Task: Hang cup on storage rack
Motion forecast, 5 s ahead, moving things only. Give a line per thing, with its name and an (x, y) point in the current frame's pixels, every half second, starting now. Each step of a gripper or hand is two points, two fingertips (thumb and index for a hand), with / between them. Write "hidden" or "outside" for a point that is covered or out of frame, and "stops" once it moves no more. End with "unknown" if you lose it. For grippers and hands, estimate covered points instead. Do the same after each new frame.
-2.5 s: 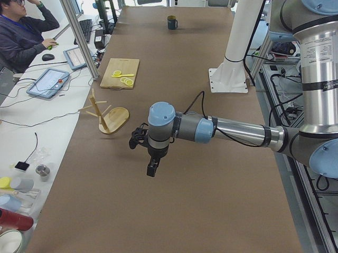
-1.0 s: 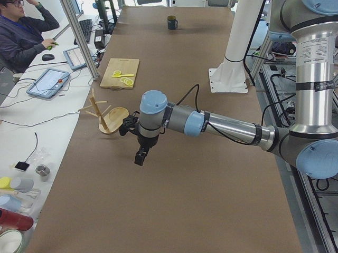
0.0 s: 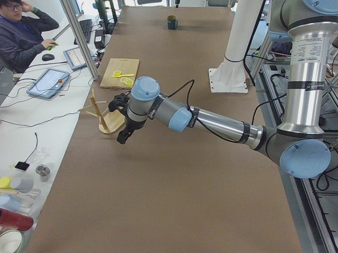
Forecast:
dark blue cup with yellow interior: (172, 23) (172, 23) (172, 23) (172, 23) (172, 23) (172, 23) (171, 22) (168, 21) (163, 25) (159, 35) (157, 48)
hand on the right: (23, 8)/(21, 3) (24, 6)/(21, 2) (26, 5)/(23, 1) (28, 4)/(26, 1) (51, 34)/(53, 36) (54, 38)/(57, 41) stops
robot's right gripper: (177, 8)/(176, 5) (171, 12)/(171, 8) (171, 16)/(171, 12) (171, 18)/(171, 14) (171, 18)/(171, 16) (171, 18)/(171, 17) (172, 18)/(172, 17) (169, 17)/(169, 16) (164, 17)/(164, 17) (157, 31)/(158, 31) (157, 44)/(157, 43)

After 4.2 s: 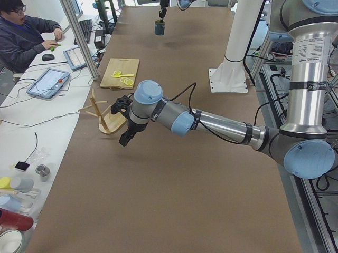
dark blue cup with yellow interior: (160, 28) (158, 41) (156, 54) (156, 65) (156, 77) (158, 80) (159, 82) stops
robot's left gripper: (125, 144)/(138, 130) (125, 144)/(137, 131) (124, 146)/(137, 132) (124, 148)/(136, 134) (124, 149)/(137, 136) (124, 150)/(137, 136) (125, 150)/(137, 136) (125, 151)/(138, 137) (125, 150)/(137, 136) (122, 142)/(136, 129) (126, 121)/(139, 110)
robot's right gripper: (161, 23)/(161, 23) (156, 38)/(156, 37) (160, 49)/(160, 49) (158, 64)/(159, 64) (161, 73)/(161, 73) (164, 77)/(164, 77) (165, 78)/(165, 78) (165, 78)/(166, 78) (155, 71)/(164, 69) (151, 55)/(161, 51) (150, 42)/(156, 36)

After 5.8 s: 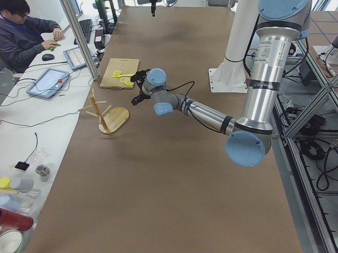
robot's left gripper: (135, 103)/(147, 96) (137, 98)/(148, 92) (142, 94)/(152, 89) (151, 94)/(160, 88) (154, 96)/(162, 89) (155, 94)/(162, 87) (155, 92)/(161, 87) (155, 92)/(160, 87) (155, 90)/(159, 87) (153, 90)/(157, 86) (150, 91)/(153, 87)
robot's right gripper: (154, 17)/(155, 10) (162, 4)/outside stops

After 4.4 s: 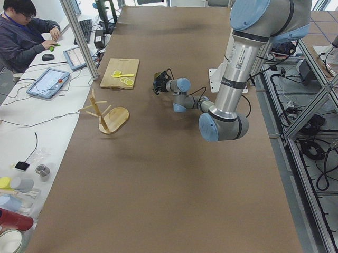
dark blue cup with yellow interior: (159, 81) (158, 82) (157, 81) (157, 80) (156, 79) (154, 73) (152, 70) (143, 67) (129, 67) (113, 70) (99, 74)
robot's left gripper: (153, 90)/(157, 86) (150, 91)/(154, 87) (149, 90)/(153, 86) (150, 89)/(153, 87) (151, 88)/(152, 87) (151, 84)/(152, 83) (153, 80)/(153, 80) (148, 75)/(148, 74) (134, 69)/(134, 69) (118, 71)/(118, 71) (106, 74)/(105, 74)

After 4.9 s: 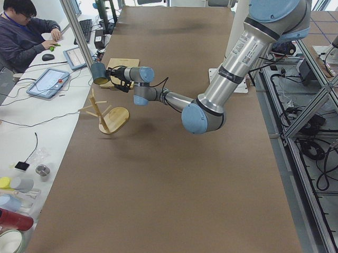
dark blue cup with yellow interior: (99, 73) (94, 78) (94, 82) (94, 87) (95, 90) (95, 93) (94, 94) stops
robot's left gripper: (107, 74)/(107, 74) (101, 78)/(101, 78) (100, 82)/(99, 82) (101, 86)/(101, 86) (104, 89)/(103, 89) (104, 92)/(104, 92) (105, 93)/(104, 93) (108, 94)/(101, 92) (112, 94)/(101, 90) (117, 87)/(105, 83) (128, 84)/(118, 75)

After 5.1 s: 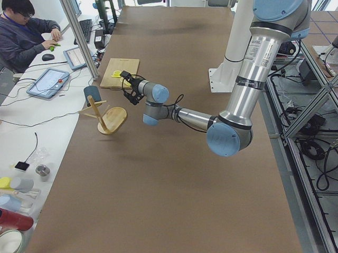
robot's left gripper: (130, 85)/(121, 75) (141, 103)/(139, 88) (142, 110)/(144, 95) (138, 114)/(142, 100) (134, 126)/(141, 113) (138, 145)/(146, 133) (148, 164)/(154, 148) (150, 180)/(157, 162) (154, 187)/(159, 168) (153, 184)/(158, 165) (152, 182)/(158, 164)

